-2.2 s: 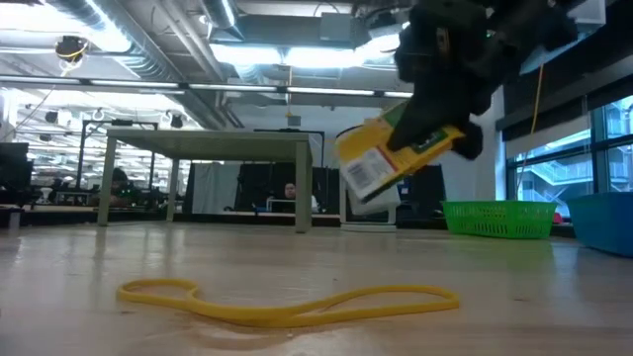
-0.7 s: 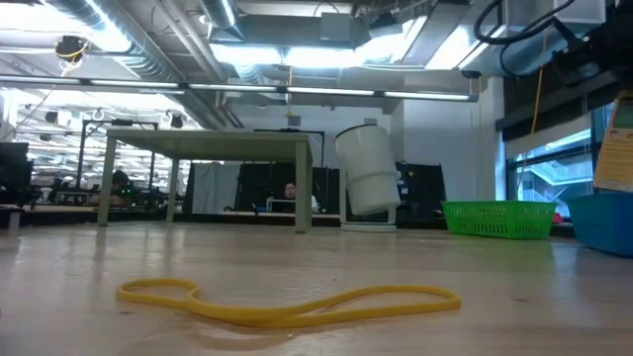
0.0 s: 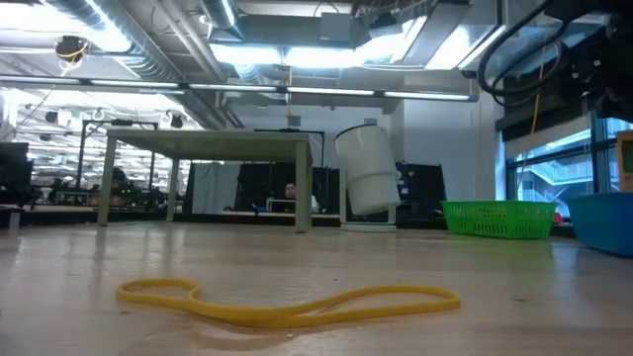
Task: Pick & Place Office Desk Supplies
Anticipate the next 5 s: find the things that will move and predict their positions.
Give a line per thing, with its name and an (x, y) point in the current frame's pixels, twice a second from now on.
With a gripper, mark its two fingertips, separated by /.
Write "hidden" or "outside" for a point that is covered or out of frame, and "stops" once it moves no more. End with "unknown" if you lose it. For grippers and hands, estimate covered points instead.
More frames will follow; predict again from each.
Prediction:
robot's right gripper: outside outside outside/(626, 165) (596, 168)/(590, 157) (560, 166)/(567, 161) (509, 149)/(519, 153) (508, 148)/(518, 152) (506, 148)/(516, 152) (484, 135)/(497, 142) (439, 96)/(454, 109) (410, 85)/(427, 102)

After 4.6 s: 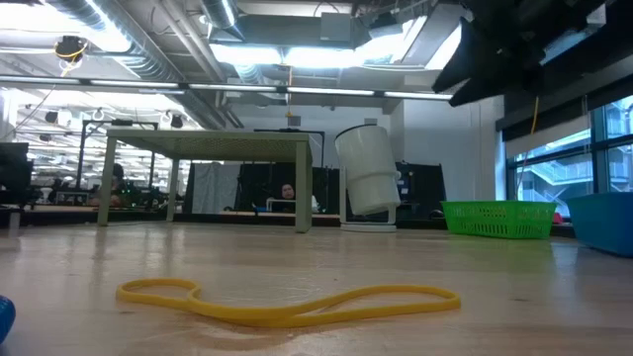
robot's right gripper: (435, 92)/(451, 105) (399, 83)/(416, 101) outside/(374, 7) outside outside outside outside outside outside outside outside

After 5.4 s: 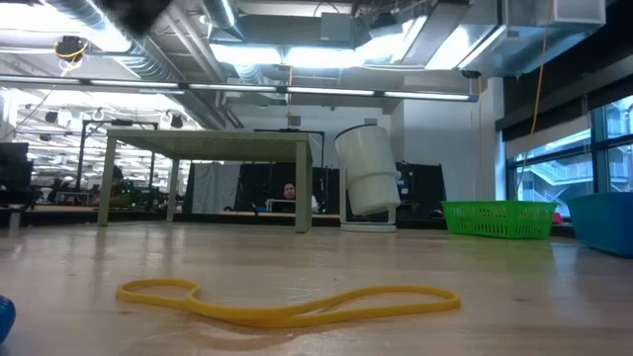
robot's left gripper: outside outside outside outside outside outside (157, 16)/(156, 16) outside outside outside outside
robot's right gripper: outside outside outside outside outside outside outside outside/(523, 7) outside outside outside

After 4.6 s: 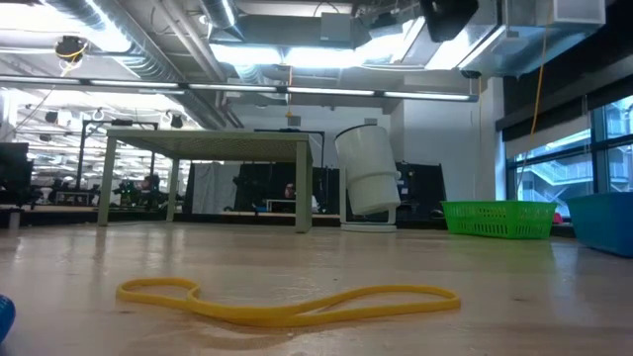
robot's left gripper: outside outside outside outside outside (346, 9)/(358, 9) (352, 5)/(364, 4) (353, 4)/(364, 2) (353, 4)/(364, 3) (353, 4)/(364, 3) (322, 67)/(318, 52)
robot's right gripper: outside outside outside outside outside (402, 37)/(402, 37) (466, 117)/(466, 117) (497, 159)/(497, 159) (504, 175)/(506, 174) (500, 187)/(514, 181) (497, 189)/(509, 183)

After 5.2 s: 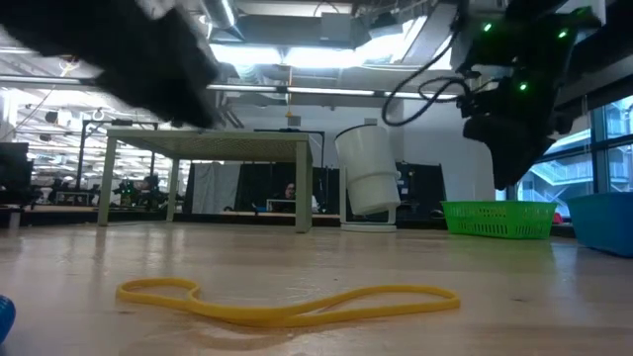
blue stapler: (4, 318) hidden (4, 313) (49, 183) hidden hidden hidden hidden hidden hidden (435, 22)
robot's left gripper: (209, 118)/(170, 84) (79, 307)/outside outside (149, 80)/(141, 80) outside outside outside outside outside outside outside
robot's right gripper: (499, 189)/(510, 185) (499, 179)/(507, 180) (491, 172)/(499, 175) (470, 161)/(479, 167) (390, 54)/(396, 70) outside outside outside outside outside outside

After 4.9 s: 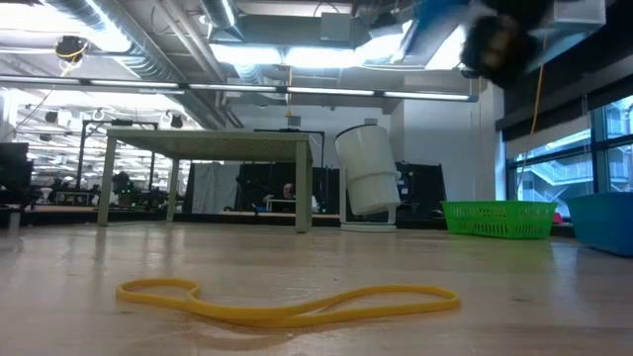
yellow rubber band: (288, 303) (288, 303) (288, 303) (288, 303) (288, 303) (291, 303) (297, 304) (340, 242) hidden hidden hidden
robot's left gripper: outside outside outside outside (267, 33)/outside (225, 277)/(166, 291) (216, 333)/(190, 347) (263, 206)/(262, 206) outside outside outside

